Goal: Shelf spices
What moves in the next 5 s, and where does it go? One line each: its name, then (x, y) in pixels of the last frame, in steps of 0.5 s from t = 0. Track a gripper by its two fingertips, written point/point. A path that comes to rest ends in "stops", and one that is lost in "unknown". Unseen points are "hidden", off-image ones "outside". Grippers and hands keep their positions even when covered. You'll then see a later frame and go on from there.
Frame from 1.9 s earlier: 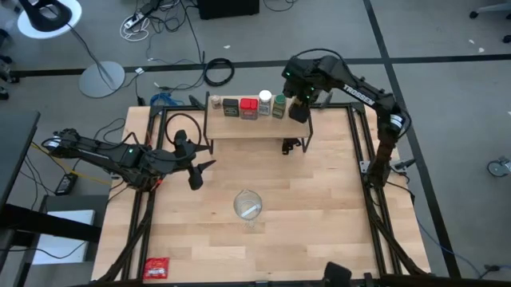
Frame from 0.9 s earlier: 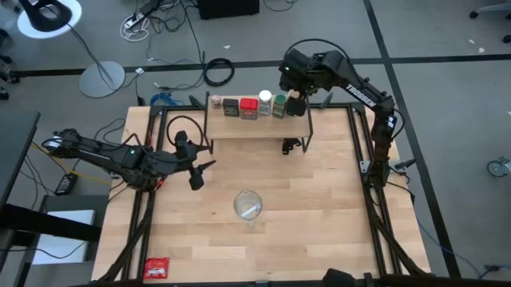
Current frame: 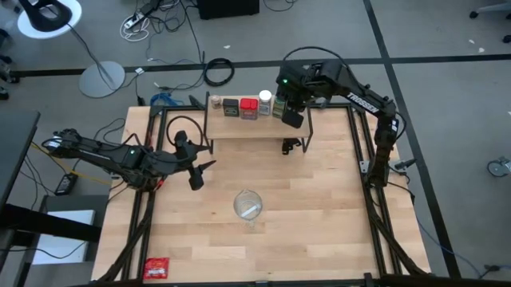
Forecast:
robot's right gripper: (291, 105)/(291, 105) (293, 105)/(293, 105) (298, 102)/(298, 102) (297, 104)/(297, 104) (282, 113)/(282, 113) (280, 105)/(280, 105) (283, 104)/(283, 104) (283, 107)/(283, 107) (283, 103)/(283, 103) (286, 109)/(286, 109) (277, 113)/(277, 113)

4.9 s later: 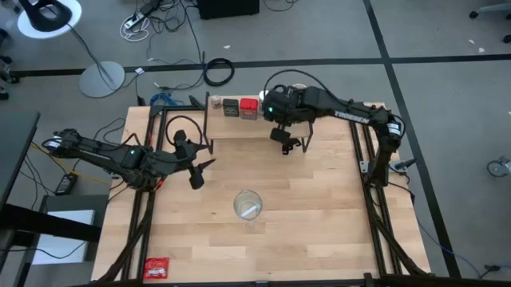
robot's left gripper: (211, 146)/(216, 159) (227, 126)/(235, 137) (216, 110)/(227, 117) (221, 113)/(230, 117) (221, 110)/(230, 114) (227, 114)/(230, 116) (229, 113)/(229, 113) (229, 111)/(229, 111) (233, 112)/(233, 112) (231, 109)/(231, 109) (200, 96)/(200, 96)
robot's right gripper: (280, 117)/(280, 117) (288, 111)/(288, 111) (303, 129)/(303, 129) (283, 129)/(283, 129) (283, 128)/(283, 128) (283, 128)/(283, 128) (283, 129)/(283, 129) (283, 129)/(283, 129) (282, 129)/(282, 129) (280, 131)/(280, 131) (265, 129)/(265, 129)

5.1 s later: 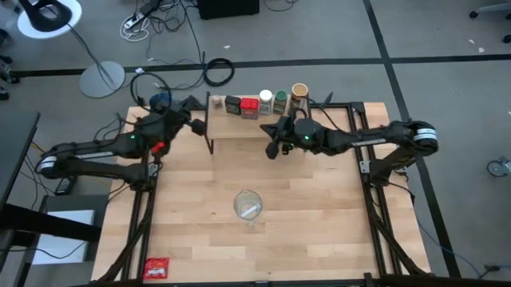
robot's left gripper: (194, 97)/(194, 97) (188, 100)/(188, 100) (188, 102)/(188, 102) (190, 104)/(190, 104) (190, 104)/(190, 104) (190, 104)/(190, 104) (190, 104)/(190, 104) (192, 106)/(192, 106) (192, 107)/(192, 107) (192, 107)/(192, 107) (202, 114)/(203, 114)
robot's right gripper: (261, 126)/(261, 126) (243, 121)/(243, 121) (248, 116)/(248, 116) (251, 112)/(251, 112) (250, 109)/(250, 109) (244, 112)/(244, 112) (230, 131)/(230, 131) (226, 119)/(226, 119) (232, 111)/(232, 111) (234, 108)/(234, 108) (225, 119)/(225, 119)

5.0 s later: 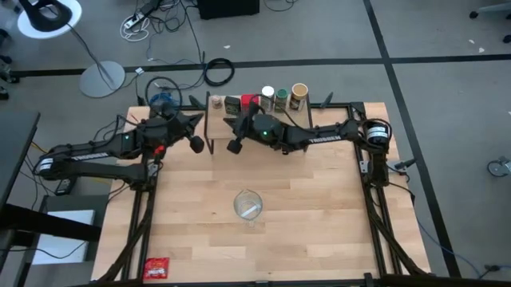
robot's left gripper: (202, 114)/(203, 114) (229, 122)/(229, 122) (237, 118)/(237, 118) (235, 111)/(235, 111) (238, 110)/(238, 110) (236, 107)/(236, 107) (240, 110)/(240, 110) (238, 108)/(238, 108) (237, 106)/(237, 106) (236, 106)/(237, 106) (244, 114)/(244, 114)
robot's right gripper: (225, 119)/(225, 119) (252, 96)/(252, 96) (266, 97)/(266, 97) stops

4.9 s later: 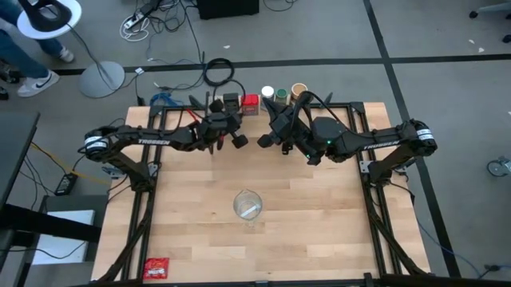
robot's left gripper: (243, 113)/(243, 113) (250, 113)/(250, 113) (249, 110)/(249, 110) (247, 107)/(247, 107) (252, 109)/(252, 109) (254, 108)/(254, 108) (254, 104)/(254, 104) (253, 102)/(253, 102) (258, 104)/(258, 104) (261, 99)/(261, 99) (248, 97)/(248, 97)
robot's right gripper: (265, 99)/(265, 99) (264, 102)/(264, 102) (264, 107)/(264, 107) (264, 107)/(264, 107) (264, 107)/(264, 107) (264, 107)/(264, 107) (264, 107)/(264, 107) (264, 107)/(264, 107) (266, 106)/(266, 106) (260, 105)/(260, 105) (263, 110)/(263, 110)

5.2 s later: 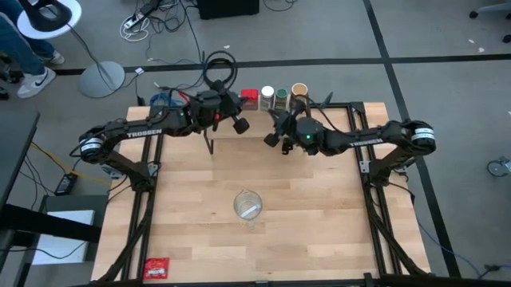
robot's left gripper: (248, 98)/(248, 98) (249, 95)/(249, 95) (249, 96)/(249, 96) (249, 97)/(249, 97) (249, 97)/(249, 97) (248, 96)/(248, 96) (247, 89)/(247, 89) (252, 79)/(252, 79) (262, 77)/(262, 78) (265, 78)/(265, 84) (266, 78)/(268, 94)
robot's right gripper: (268, 110)/(268, 110) (267, 110)/(267, 110) (262, 109)/(262, 109) (266, 106)/(266, 106) (269, 105)/(269, 105) (268, 107)/(268, 107) (293, 81)/(293, 81) (295, 76)/(295, 76) (293, 82)/(293, 82) (289, 86)/(289, 86) (288, 88)/(288, 88)

